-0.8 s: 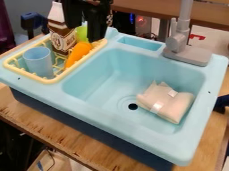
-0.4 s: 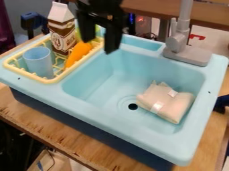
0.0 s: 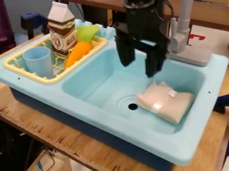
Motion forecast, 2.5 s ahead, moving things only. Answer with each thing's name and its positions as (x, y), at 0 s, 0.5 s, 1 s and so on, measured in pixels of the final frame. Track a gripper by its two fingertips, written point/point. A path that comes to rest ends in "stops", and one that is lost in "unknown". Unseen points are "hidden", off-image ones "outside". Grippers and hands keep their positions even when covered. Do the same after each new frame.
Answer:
folded beige cloth: (165, 102) (165, 102) (165, 102) (161, 108) (157, 115) (153, 120)
black robot gripper: (127, 65)/(151, 76) (142, 83)/(166, 95) (151, 95)/(174, 106) (146, 101)/(169, 114) (142, 108)/(165, 121) (134, 112)/(161, 124)

